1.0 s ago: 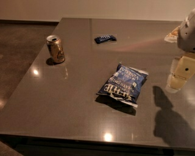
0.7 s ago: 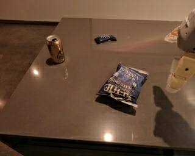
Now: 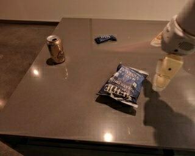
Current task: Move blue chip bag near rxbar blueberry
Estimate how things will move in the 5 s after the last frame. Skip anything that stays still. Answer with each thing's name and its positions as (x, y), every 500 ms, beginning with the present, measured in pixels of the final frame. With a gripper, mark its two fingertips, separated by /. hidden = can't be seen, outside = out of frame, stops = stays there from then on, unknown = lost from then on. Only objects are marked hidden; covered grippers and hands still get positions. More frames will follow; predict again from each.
blue chip bag: (124, 85) (124, 85) (124, 85) (124, 85) (122, 85) (120, 82) (118, 73) (118, 59) (119, 47) (119, 42) (119, 38)
robot gripper: (158, 90)/(152, 44) (147, 92)/(140, 51) (137, 95)/(129, 59) (128, 96)/(121, 64) (123, 90)/(119, 69) (119, 80)/(118, 71) (118, 71)/(116, 64) (117, 56)/(117, 50) (118, 44)/(117, 39) (118, 39)/(118, 35) (118, 36)/(117, 32)

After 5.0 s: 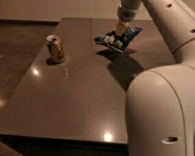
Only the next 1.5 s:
blue chip bag: (119, 38) (117, 40) (114, 40) (112, 40)
robot gripper: (118, 36)/(117, 32) (115, 37)/(115, 33) (113, 37)/(113, 34) (111, 37)/(111, 34)

